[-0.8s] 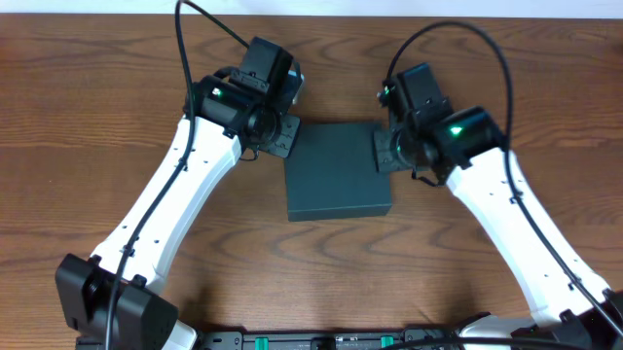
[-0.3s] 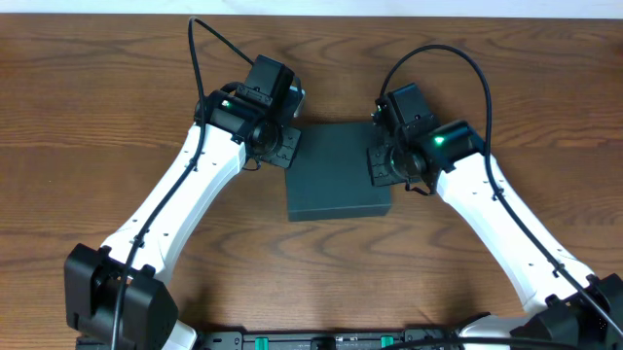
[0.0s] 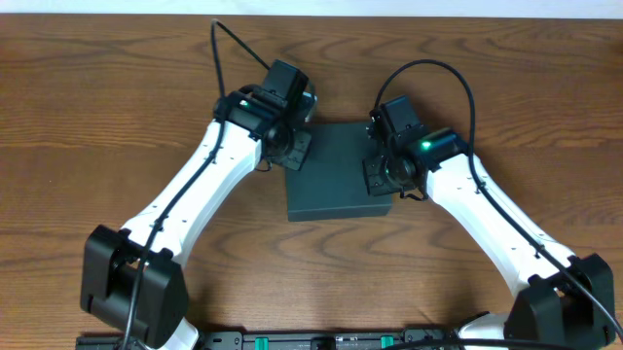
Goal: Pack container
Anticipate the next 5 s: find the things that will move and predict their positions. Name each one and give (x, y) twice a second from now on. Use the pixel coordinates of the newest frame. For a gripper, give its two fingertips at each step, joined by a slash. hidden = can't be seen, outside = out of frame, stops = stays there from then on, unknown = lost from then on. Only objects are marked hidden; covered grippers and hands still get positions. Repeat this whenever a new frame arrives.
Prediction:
robot's left gripper: (292, 152)/(293, 152) (295, 155)/(296, 155) (298, 163)/(298, 164) (298, 163)/(299, 164) (249, 130)/(275, 138) (162, 124)/(214, 127) (158, 171)/(214, 178) (157, 186)/(214, 194) stops
robot's right gripper: (379, 180)/(379, 180) (377, 182)/(377, 182) (376, 183)/(376, 183) (376, 183)/(376, 183) (376, 117)/(398, 115) (473, 102)/(504, 109) (459, 173)/(508, 182) (458, 195)/(514, 198) (457, 199)/(514, 202) (459, 201)/(516, 204) (438, 209)/(495, 200)

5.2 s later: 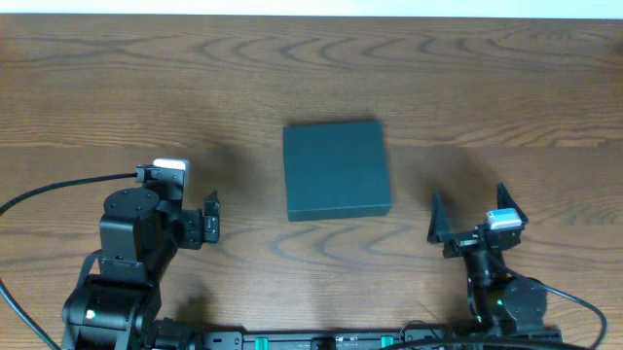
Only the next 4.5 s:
robot's left gripper: (158, 186)/(215, 194) (158, 187)/(215, 194) (158, 187)/(215, 194) (158, 184)/(214, 191) (162, 210)/(218, 220) (175, 190)/(228, 201) (181, 193)/(232, 206) stops

